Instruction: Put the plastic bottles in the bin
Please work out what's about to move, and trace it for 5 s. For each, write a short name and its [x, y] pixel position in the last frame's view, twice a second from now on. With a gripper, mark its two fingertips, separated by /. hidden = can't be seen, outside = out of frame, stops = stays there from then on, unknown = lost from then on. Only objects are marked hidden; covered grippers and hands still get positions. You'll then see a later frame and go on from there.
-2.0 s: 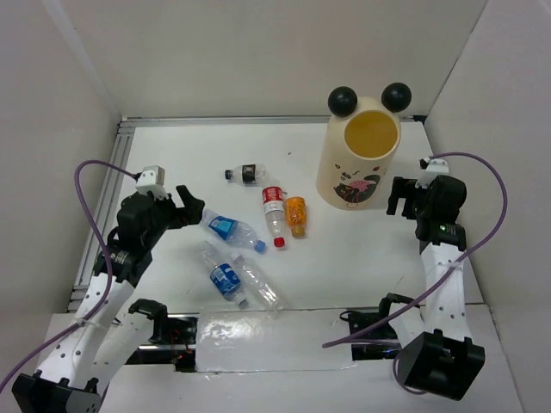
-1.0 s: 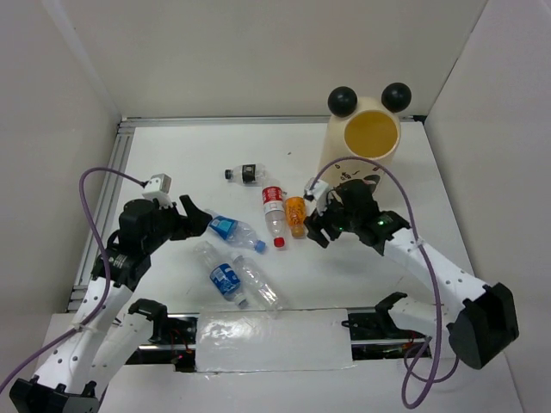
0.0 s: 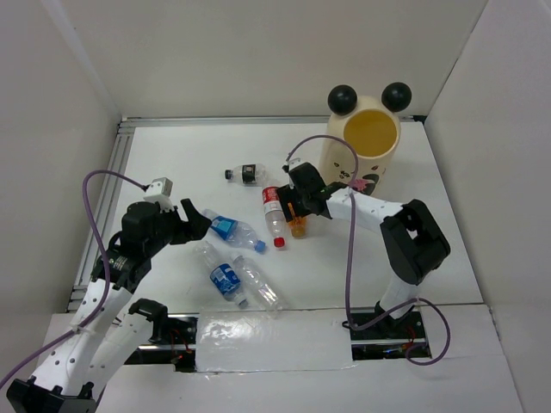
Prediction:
small orange bottle: [296, 216] [292, 215] [294, 197] [341, 145] [377, 107] hidden hidden hidden hidden hidden hidden
red-label bottle with red cap: [274, 211] [270, 211] [259, 212] [259, 213] [260, 213] [260, 212] [262, 212] [265, 212] [303, 169] [341, 126] [368, 99]
robot's left gripper: [187, 223]/[210, 220] [191, 224]/[213, 221] [206, 220]/[227, 219] [232, 216]/[253, 216] [243, 211]/[266, 212] [240, 213]/[265, 214] [252, 197]/[277, 196] [249, 206]/[269, 204] [276, 191]/[289, 191] [331, 106]/[345, 111] [371, 75]/[388, 83]
robot's right gripper: [287, 214]/[308, 205] [284, 215]/[300, 206] [284, 198]/[299, 184] [331, 124]/[352, 111] [366, 112]/[386, 101] [357, 127]/[382, 108] [358, 143]/[382, 120] [360, 156]/[385, 135] [372, 155]/[376, 152] [380, 184]/[380, 184] [378, 199]/[378, 199]

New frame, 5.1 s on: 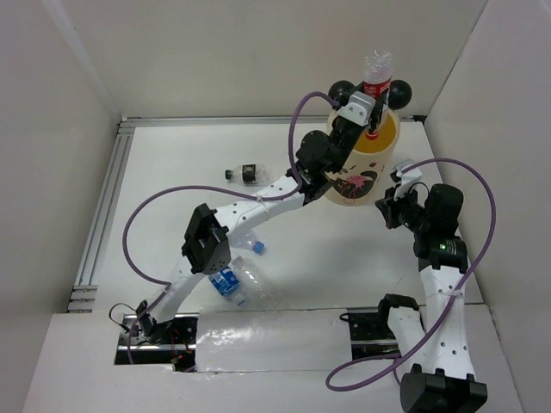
red-label bottle with red cap: [375, 92] [364, 97] hidden [359, 145] stops
small black-label bottle: [247, 174] [247, 174] [247, 174] [247, 174] [247, 174] [247, 174] [247, 171] [269, 146] [326, 116] [355, 131] [356, 141]
robot's left gripper: [368, 79]/[385, 86] [354, 86]/[379, 98] [378, 91]/[412, 113] [206, 144]/[243, 141] [187, 256]/[215, 245] [185, 262]/[212, 249] [185, 261]/[213, 249] [198, 266]/[225, 254] [212, 273]/[238, 261] [212, 280]/[239, 269] [213, 281]/[239, 270]
robot's right gripper: [377, 202]/[377, 202] [374, 206]/[377, 205] [362, 211]/[375, 201] [324, 214]/[332, 193] [262, 189]/[269, 164] [240, 183]/[244, 159] [245, 184]/[248, 168] [244, 149]/[247, 132] [327, 130]/[337, 113] [353, 133]/[366, 117] [349, 139]/[366, 117]

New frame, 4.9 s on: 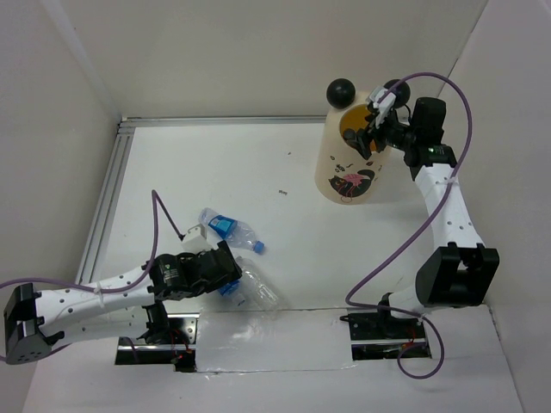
blue-label bottle with white cap: [221, 274] [221, 274] [221, 274] [221, 274] [222, 273] [227, 264] [232, 255] [281, 195] [342, 125] [370, 103] [368, 137]
clear unlabelled bottle: [257, 282] [257, 282] [257, 282] [257, 282] [258, 282] [261, 283] [264, 283] [265, 281] [266, 279] stops
robot's left gripper: [213, 281]/[239, 270] [212, 282]/[239, 270] [209, 279]/[237, 265] [197, 283]/[224, 268] [194, 263]/[219, 247] [194, 262]/[217, 250] [211, 247]/[225, 241] [289, 132]/[303, 131] [355, 81]/[372, 85] [364, 82]/[382, 89] [357, 87]/[389, 102]
robot's right gripper: [348, 140]/[365, 118] [358, 132]/[371, 116] [355, 181]/[373, 155] [350, 195]/[361, 175] [349, 202]/[361, 182] [350, 204]/[363, 183] [354, 201]/[363, 187] [358, 214]/[358, 214] [360, 231]/[360, 231] [361, 232]/[361, 232] [359, 238]/[364, 229]

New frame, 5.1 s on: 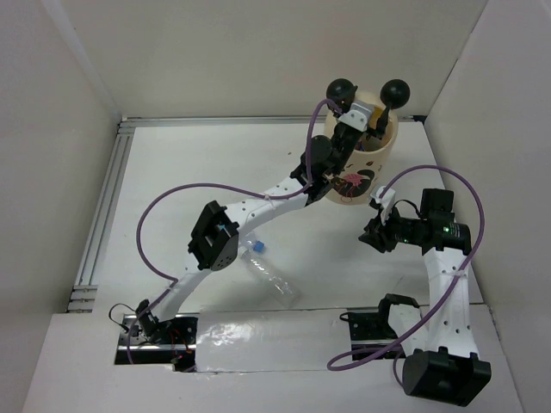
clear unlabelled bottle: [269, 277] [268, 279] [269, 277] [268, 278] [265, 272] [259, 261] [284, 181] [360, 107] [363, 121] [361, 141] [362, 145]
robot's left gripper: [358, 87]/[390, 102] [294, 106]/[336, 118] [192, 229]/[223, 223] [166, 258]/[196, 246] [165, 259]/[194, 247] [166, 260]/[195, 248] [188, 253]/[216, 243] [208, 255]/[236, 247] [218, 257]/[245, 250] [225, 258]/[252, 251] [210, 255]/[232, 235]
robot's right gripper: [359, 238]/[364, 229] [340, 241]/[343, 231] [294, 250]/[298, 238] [260, 269]/[270, 249] [252, 283]/[263, 263] [253, 278]/[255, 265] [291, 144]/[299, 127] [346, 103]/[360, 88] [348, 115]/[365, 97] [349, 119]/[372, 95] [370, 129]/[377, 122]

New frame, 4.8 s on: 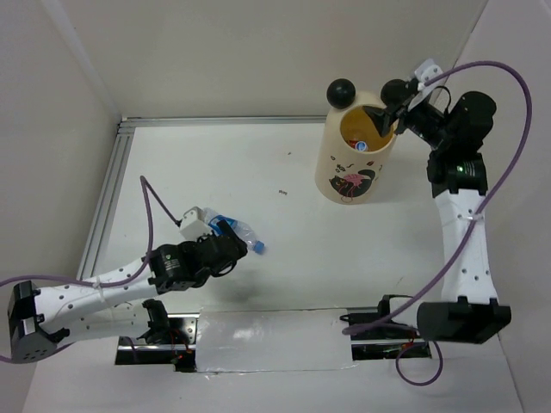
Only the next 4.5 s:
blue-label bottle with blue cap: [232, 231] [232, 231] [233, 230] [249, 203] [312, 117] [362, 103] [372, 104] [373, 124] [375, 134] [376, 138]
robot's left gripper: [219, 258]/[244, 243] [201, 240]/[219, 217] [211, 232]/[226, 216] [225, 207]/[231, 202] [300, 103]/[307, 101] [366, 93]/[374, 96] [371, 94]/[379, 99] [360, 95]/[390, 114] [340, 113]/[376, 133] [209, 189]/[240, 190]
robot's right gripper: [364, 105]/[385, 86] [356, 174]/[372, 156] [352, 201]/[367, 180] [359, 211]/[365, 204] [362, 226]/[362, 226] [361, 232]/[361, 232] [360, 234]/[360, 234] [359, 236]/[361, 232] [353, 245]/[367, 223] [364, 218]/[391, 206]

